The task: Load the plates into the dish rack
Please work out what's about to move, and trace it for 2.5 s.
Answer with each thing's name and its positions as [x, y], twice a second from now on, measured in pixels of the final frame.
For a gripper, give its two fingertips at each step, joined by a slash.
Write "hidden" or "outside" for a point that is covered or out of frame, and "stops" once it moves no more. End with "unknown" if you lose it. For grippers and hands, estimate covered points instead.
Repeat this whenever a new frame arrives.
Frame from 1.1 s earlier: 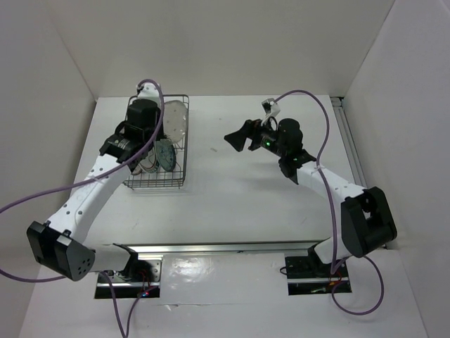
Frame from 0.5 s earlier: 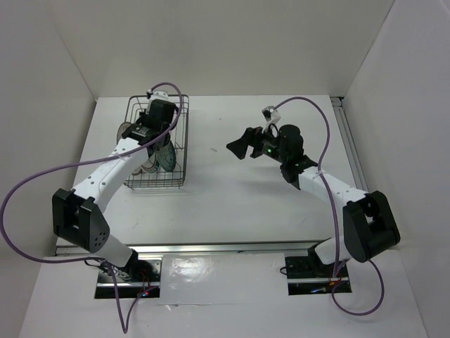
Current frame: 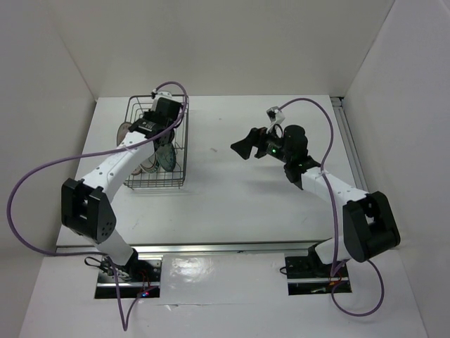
clear glass plate: [171, 137] [171, 139] [174, 149] [175, 152] stops
robot's left gripper: [151, 134]/[152, 134] [154, 137]/[155, 137] [156, 139]/[165, 140] [147, 134]/[172, 135] [123, 114]/[152, 112] [122, 130]/[149, 127]
robot's right gripper: [231, 145]/[246, 140] [232, 145]/[247, 140] [234, 145]/[249, 140] [236, 141]/[253, 138] [272, 119]/[299, 121] [303, 124]/[334, 131]

